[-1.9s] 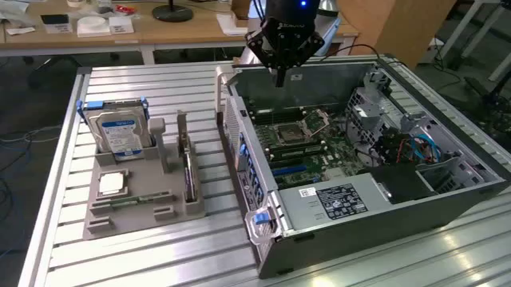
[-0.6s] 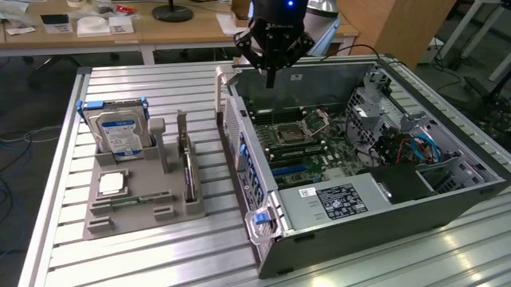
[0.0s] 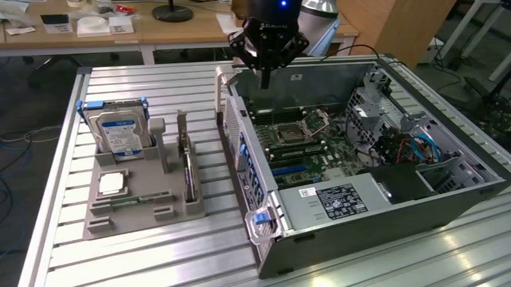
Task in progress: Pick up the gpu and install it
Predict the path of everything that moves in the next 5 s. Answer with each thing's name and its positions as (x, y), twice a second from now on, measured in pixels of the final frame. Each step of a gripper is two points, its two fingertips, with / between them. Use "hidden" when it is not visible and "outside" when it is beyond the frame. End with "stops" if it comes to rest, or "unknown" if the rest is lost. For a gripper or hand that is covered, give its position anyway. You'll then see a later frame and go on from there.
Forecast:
gripper: (263, 86)/(262, 86) (259, 87)/(259, 87) (256, 87)/(256, 87) (253, 87)/(253, 87) (251, 87)/(250, 87) (248, 88)/(248, 88) (245, 88)/(245, 88) (242, 88)/(242, 88) (239, 89)/(239, 89) (237, 89)/(236, 89) (233, 89)/(233, 89)

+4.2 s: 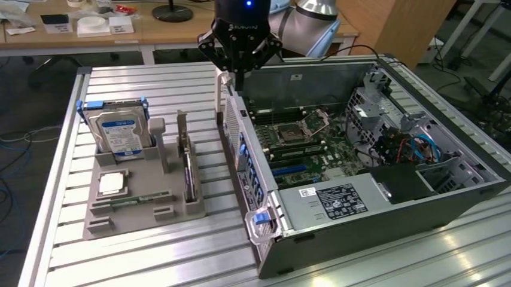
gripper: (238, 89)/(238, 89) (235, 89)/(235, 89) (232, 89)/(232, 89) (229, 90)/(228, 90) (225, 90)/(225, 90) (222, 90)/(221, 90) (218, 91)/(218, 91) (214, 91)/(214, 91) (210, 92)/(210, 92) (207, 92)/(207, 92) (204, 93)/(203, 93)

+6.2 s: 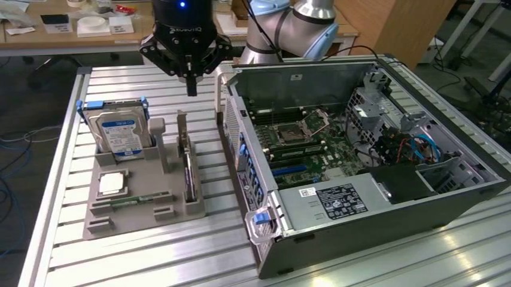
gripper: (193, 94)/(193, 94) (187, 95)/(187, 95) (181, 95)/(181, 95) (175, 96)/(175, 96) (173, 96)/(173, 96) (173, 96)/(173, 96) (173, 96)/(173, 96) (177, 96)/(169, 97) (183, 95)/(163, 97) (188, 94)/(157, 96) (193, 92)/(151, 94)

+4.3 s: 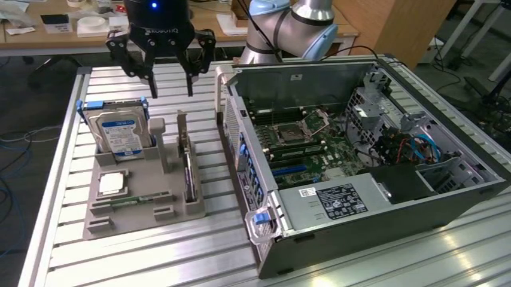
gripper: (186, 95)/(159, 96) (191, 93)/(153, 95) (193, 92)/(151, 94) (193, 92)/(151, 95) (194, 95)/(152, 98) (195, 98)/(153, 102) (195, 101)/(153, 105) (195, 103)/(154, 107) (195, 106)/(154, 109) (195, 108)/(155, 112) (195, 111)/(155, 114)

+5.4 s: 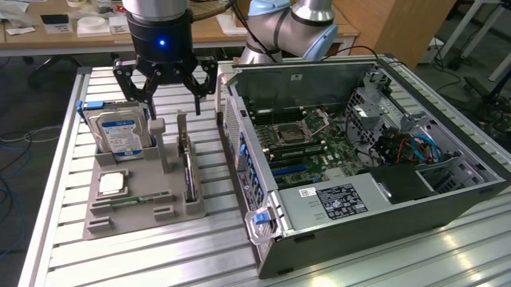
gripper: (195, 113)/(155, 117) (196, 116)/(156, 120) (196, 119)/(157, 123) (196, 122)/(157, 126) (196, 125)/(158, 130) (197, 128)/(159, 133) (197, 131)/(159, 136) (197, 135)/(160, 139) (198, 137)/(160, 142) (199, 141)/(161, 146) (199, 145)/(162, 151)

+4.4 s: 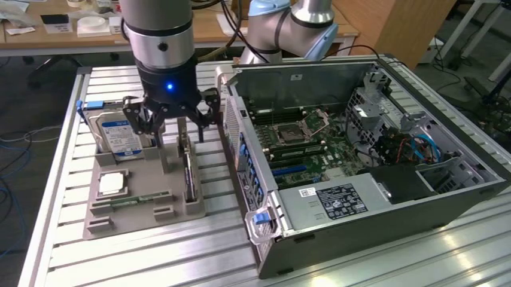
gripper: (199, 140)/(161, 145) (199, 144)/(162, 150) (200, 149)/(162, 155) (200, 153)/(163, 159) (200, 156)/(164, 163) (200, 160)/(165, 166) (201, 163)/(165, 170) (201, 166)/(166, 173) stops

